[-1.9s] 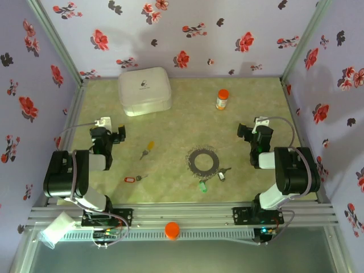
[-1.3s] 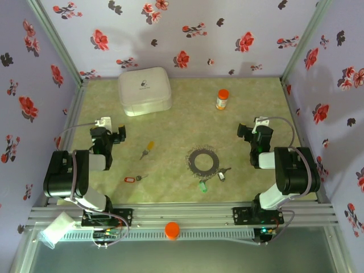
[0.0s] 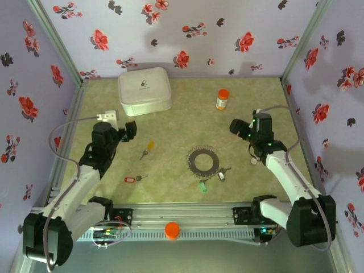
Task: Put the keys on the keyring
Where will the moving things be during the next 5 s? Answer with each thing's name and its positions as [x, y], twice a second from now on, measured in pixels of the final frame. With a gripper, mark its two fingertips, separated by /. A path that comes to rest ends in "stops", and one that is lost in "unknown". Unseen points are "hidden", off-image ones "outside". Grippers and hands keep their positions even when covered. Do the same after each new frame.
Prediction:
metal keyring disc with small rings: [203, 162] [203, 162] [203, 162] [203, 162] [203, 162] [203, 162] [204, 152] [195, 150] [190, 154] [187, 157] [184, 162]
key with green tag: [203, 185] [203, 185] [203, 185] [203, 185] [203, 185] [203, 185] [206, 177] [203, 157] hidden hidden [185, 159]
key with black tag: [223, 174] [223, 174] [223, 174] [223, 174] [223, 174] [223, 174] [220, 166] [209, 151] hidden hidden hidden
robot's left gripper: [113, 122]/[131, 121] [151, 144]/[167, 147] [169, 150]/[184, 152] [172, 149]/[186, 150] [172, 150]/[186, 150] [172, 149]/[186, 150] [160, 132]/[176, 137] [156, 115]/[163, 123] [181, 138]/[182, 144] [187, 148]/[187, 149] [184, 153]/[184, 153]
robot's right gripper: [235, 124]/[250, 130] [215, 153]/[227, 157] [216, 153]/[224, 155] [215, 149]/[219, 150] [216, 149]/[216, 149] [216, 149]/[216, 149] [210, 137]/[211, 137] [199, 134]/[200, 134] [188, 142]/[188, 142] [185, 146]/[185, 146] [191, 150]/[195, 141]

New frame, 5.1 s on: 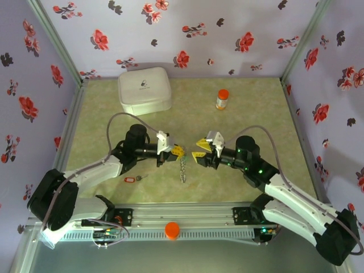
key with green tag: [185, 159] hidden [191, 164] [182, 165] [181, 170] [181, 170] [181, 170] [182, 168] [182, 167] [185, 167] [189, 166]
robot's left gripper: [184, 153]/[184, 153] [185, 150]/[185, 150] [185, 149]/[185, 149] [182, 146]/[183, 153] [179, 151]/[179, 158] [180, 154]/[180, 158] [180, 157]/[180, 157] [181, 154]/[181, 154] [182, 152]/[182, 152] stops
robot's right gripper: [193, 153]/[197, 144] [189, 153]/[191, 147] [187, 150]/[187, 148] [186, 150]/[186, 150] [186, 156]/[186, 156] [183, 157]/[183, 157] [182, 157]/[182, 156] [189, 156]/[192, 146] [185, 152]/[187, 146] [183, 151]/[183, 151] [187, 154]/[187, 154]

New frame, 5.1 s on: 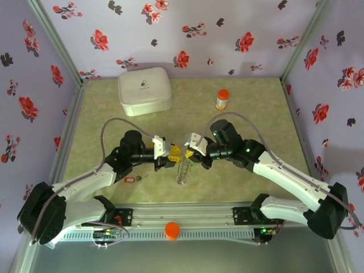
metal keyring disc with small rings: [184, 167] [182, 168] [184, 168] [184, 168] [185, 167] [185, 168] [183, 169] [180, 168] [181, 168] [177, 163] [168, 153]
key with green tag: [189, 166] [192, 171] [188, 170] [183, 169] [184, 168] [183, 167] [181, 166] [178, 164] [179, 165] hidden hidden
robot's left gripper: [181, 153]/[182, 159] [184, 156]/[184, 159] [183, 160]/[183, 160] [185, 156]/[185, 156] [184, 155]/[184, 156] [183, 154]/[183, 159] [183, 156]/[183, 159] [183, 158]/[183, 158] [181, 158]/[181, 158] [179, 154]/[179, 154] [175, 150]/[175, 150]
robot's right gripper: [187, 155]/[187, 155] [186, 158]/[186, 158] [193, 159]/[195, 151] [187, 158]/[188, 154] [185, 156]/[185, 155] [187, 157]/[187, 157] [185, 159]/[186, 159] [187, 164]/[189, 153] [191, 163]/[193, 154] [190, 160]/[192, 152] [191, 157]/[193, 149]

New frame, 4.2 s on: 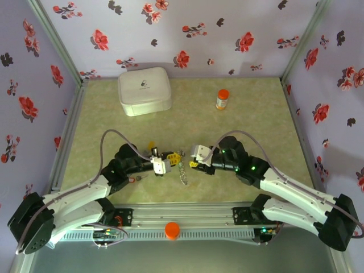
metal keyring disc with small rings: [182, 168] [173, 159] [165, 150] [155, 142] [143, 139] [131, 136] [129, 139] [130, 142] [143, 146] [162, 152] [170, 154]
key with red tag: [135, 179] [135, 179] [135, 179] [135, 179] [135, 179] [135, 179] [136, 182] [150, 186] [170, 186] [187, 182] [194, 181]
key with green tag: [180, 165] hidden hidden hidden hidden hidden [133, 145] [132, 145] hidden hidden hidden
robot's left gripper: [181, 157]/[181, 157] [178, 154]/[178, 154] [171, 144]/[171, 144] [143, 127]/[143, 127] [122, 129]/[122, 129] [120, 130]/[120, 130] [120, 131]/[120, 131] [120, 131]/[120, 131] [138, 131]/[138, 131] [163, 141]/[163, 141] [169, 144]/[169, 144]
robot's right gripper: [190, 162]/[192, 154] [191, 159]/[193, 152] [192, 154]/[195, 147] [180, 161]/[184, 155] [146, 179]/[147, 171] [137, 184]/[136, 175] [136, 183]/[136, 179] [148, 185]/[148, 184] [181, 182]/[181, 182] [196, 179]/[196, 179] [199, 179]/[201, 178]

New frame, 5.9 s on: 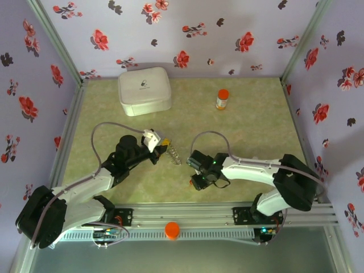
key with red tag: [193, 181] [194, 181] [195, 181] [196, 181] [196, 181] [196, 181] [196, 181] [196, 181] [196, 181] [196, 181] [196, 170]
robot's right gripper: [198, 184]/[204, 180] [197, 181]/[203, 178] [199, 180]/[202, 178] [201, 180]/[204, 178] [199, 180]/[204, 177] [200, 175]/[205, 172] [199, 177]/[204, 175] [200, 178]/[202, 177] stops

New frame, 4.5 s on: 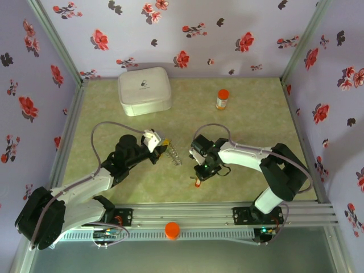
key with red tag: [196, 181] [196, 170] [196, 164] [196, 174] [193, 176] stops
robot's right gripper: [201, 178]/[203, 177] [202, 176]/[203, 176] [201, 159]/[201, 159] [201, 170]/[201, 170] [197, 172]/[197, 172] stops

